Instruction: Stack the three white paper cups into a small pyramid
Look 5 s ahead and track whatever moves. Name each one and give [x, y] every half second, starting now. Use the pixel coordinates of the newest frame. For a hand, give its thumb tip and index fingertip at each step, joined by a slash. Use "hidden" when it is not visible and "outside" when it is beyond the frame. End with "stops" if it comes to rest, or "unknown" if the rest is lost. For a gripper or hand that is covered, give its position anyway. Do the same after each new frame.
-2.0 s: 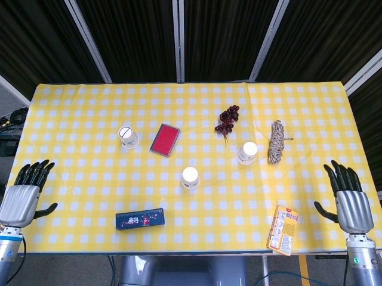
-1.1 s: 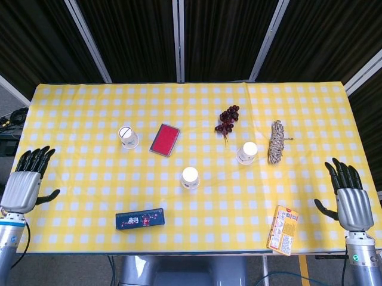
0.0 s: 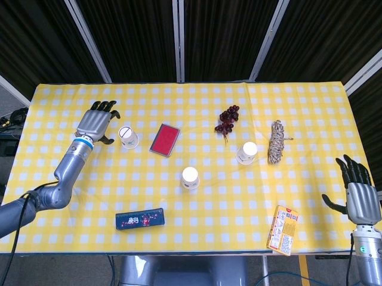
white paper cup with black line: [128, 138] [128, 138] [130, 138] [146, 157] [157, 176] [164, 180] [169, 179] stops
left robot hand: [113, 141]/[119, 117] [122, 142]/[129, 120] [125, 142]/[131, 126] [139, 161]/[148, 146] [149, 179]/[161, 165] [157, 185]/[169, 172] [162, 184]/[175, 169] [164, 184]/[183, 161] [144, 175]/[159, 143] [84, 186]/[84, 150] [75, 183]/[72, 145]
right robot hand: [323, 195]/[337, 159] [324, 195]/[338, 159] [326, 194]/[341, 158] [325, 194]/[340, 158] [326, 194]/[343, 158] [328, 195]/[346, 158] [328, 195]/[346, 159] [328, 195]/[345, 159] [330, 195]/[347, 159] [312, 175]/[322, 138] [257, 152]/[255, 133]

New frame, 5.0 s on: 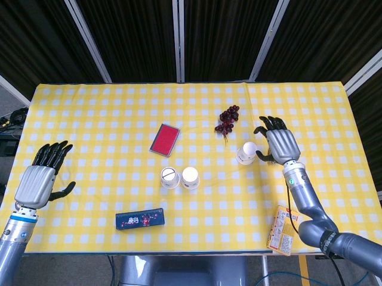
white paper cup: [247, 153] [247, 153] [247, 153] [247, 153] [241, 150] [213, 156] [192, 164] [185, 169] [183, 171] [182, 172] [179, 172]
right robot hand: [257, 152]/[255, 133] [253, 156]/[249, 135] [251, 160]/[246, 140] [250, 158]/[246, 140] [245, 155]/[242, 138] [219, 163]/[213, 144] [199, 171]/[192, 152] [191, 176]/[184, 157] [190, 178]/[182, 160] [188, 178]/[181, 160] [187, 181]/[177, 158]

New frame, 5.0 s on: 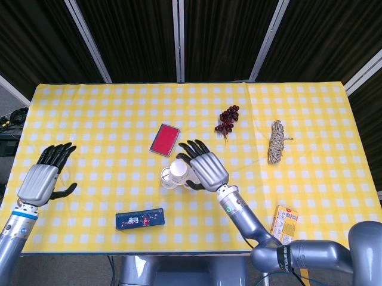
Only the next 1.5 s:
left robot hand: [76, 184]/[76, 147] [74, 183]/[72, 145] [69, 188]/[67, 148] [66, 192]/[63, 152]
right robot hand: [187, 181]/[177, 157] [204, 172]/[194, 142] [272, 171]/[274, 136] [309, 184]/[317, 149]

